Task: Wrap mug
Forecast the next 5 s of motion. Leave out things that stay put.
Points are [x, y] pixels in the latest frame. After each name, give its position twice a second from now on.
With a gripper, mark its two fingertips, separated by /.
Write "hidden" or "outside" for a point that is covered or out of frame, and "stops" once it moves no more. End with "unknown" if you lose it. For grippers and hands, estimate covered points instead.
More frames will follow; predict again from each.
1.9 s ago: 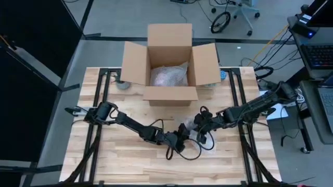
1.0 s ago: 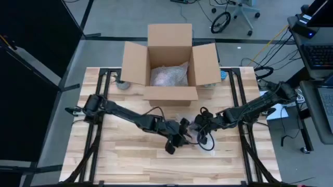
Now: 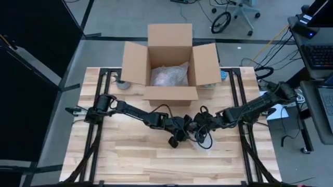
right gripper: [191, 130]/[190, 129] [190, 130]/[190, 129] [190, 130]/[189, 128] [191, 131]/[190, 126] [194, 131]/[193, 122] [196, 131]/[194, 123] [190, 135]/[188, 127] [189, 132]/[188, 129] [191, 132]/[190, 129] [193, 131]/[192, 128] [193, 129]/[192, 125]

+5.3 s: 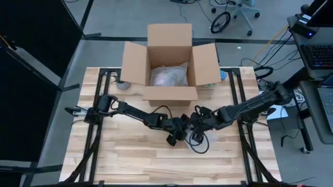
orange mug: [196, 136] [197, 136] [198, 135] [199, 135] [199, 135] [198, 135] [197, 137] [193, 138] [190, 138] [189, 138] [187, 139]
bubble wrap sheet: [201, 137] [202, 137] [203, 139] [200, 140] [198, 139] [197, 138] [196, 139] [191, 140] [188, 140] [187, 140] [185, 140]
left gripper: [191, 132]/[191, 130] [192, 131]/[193, 130] [192, 131]/[193, 129] [195, 131]/[195, 129] [199, 129]/[199, 127] [196, 129]/[196, 128] [182, 136]/[183, 134] stops
right gripper: [189, 131]/[187, 125] [190, 132]/[188, 126] [198, 134]/[196, 127] [203, 135]/[201, 130] [203, 135]/[202, 132] [204, 133]/[204, 131] [210, 129]/[209, 127] [210, 129]/[209, 127] [211, 129]/[210, 125] [204, 129]/[204, 122] [191, 135]/[194, 128]

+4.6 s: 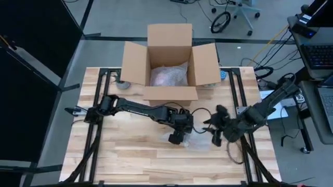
right gripper: [202, 129]/[203, 122] [188, 137]/[191, 130] [185, 136]/[188, 130] [185, 136]/[187, 131] [185, 136]/[187, 132] [185, 136]/[186, 133] stops

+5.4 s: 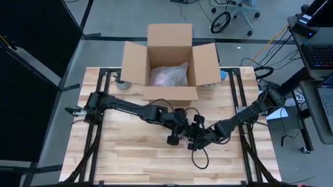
orange mug: [187, 140] [187, 140] [187, 140] [187, 140] [187, 140] [187, 140] [187, 140] [186, 140] [184, 139] [181, 140] [177, 140]
left gripper: [188, 136]/[190, 130] [188, 135]/[189, 131] [187, 135]/[188, 132] [187, 135]/[188, 133] [187, 135]/[188, 133] [186, 135]/[187, 133] [185, 135]/[186, 133] [183, 136]/[185, 133] [178, 137]/[181, 129] [177, 138]/[182, 128] [174, 141]/[178, 131]
right gripper: [184, 137]/[185, 134] [185, 136]/[186, 131] [186, 135]/[188, 128] [189, 133]/[193, 126] [190, 133]/[194, 125] [187, 136]/[189, 127] [184, 137]/[185, 129] [185, 135]/[185, 131] [185, 134]/[185, 132] [186, 134]/[186, 130] [185, 137]/[184, 128]

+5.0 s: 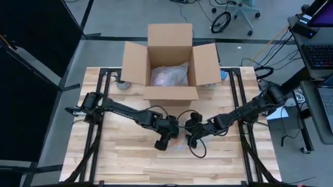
orange mug: [177, 140] [177, 141] [184, 145] [186, 148] [179, 84] [170, 66] [166, 75] [165, 80] stops
bubble wrap sheet: [185, 141] [183, 142] [188, 146] [189, 148] [179, 87] [171, 72] [170, 77] [168, 79] stops
left gripper: [174, 141]/[178, 131] [174, 141]/[176, 132] [171, 141]/[172, 137] [166, 141]/[166, 139] [154, 128]/[154, 127] [148, 113]/[148, 111] [147, 104]/[147, 103] [150, 105]/[150, 103] [151, 105]/[151, 104] [151, 107]/[151, 105] [150, 110]/[150, 108]
right gripper: [185, 137]/[184, 128] [180, 139]/[179, 131] [183, 142]/[182, 135] [185, 144]/[181, 137] [183, 85]/[180, 75] [172, 69]/[170, 61] [170, 77]/[168, 70] [171, 81]/[168, 72] [173, 77]/[169, 66] [177, 78]/[173, 65] [183, 91]/[182, 76]

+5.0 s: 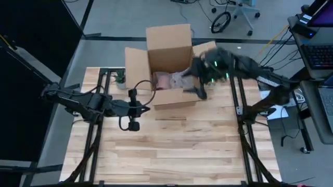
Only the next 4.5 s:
left gripper: [150, 110]/[150, 108] [149, 118]/[149, 117] [149, 125]/[149, 123] [150, 117]/[150, 115] [147, 116]/[147, 114] [142, 118]/[142, 116] [135, 113]/[135, 112] [132, 111]/[132, 110] stops
right gripper: [183, 91]/[182, 76] [191, 118]/[190, 110] [197, 139]/[196, 137] [197, 124]/[197, 122] [204, 117]/[204, 116] [207, 117]/[207, 115] [207, 117]/[207, 116] [207, 117]/[207, 116] stops

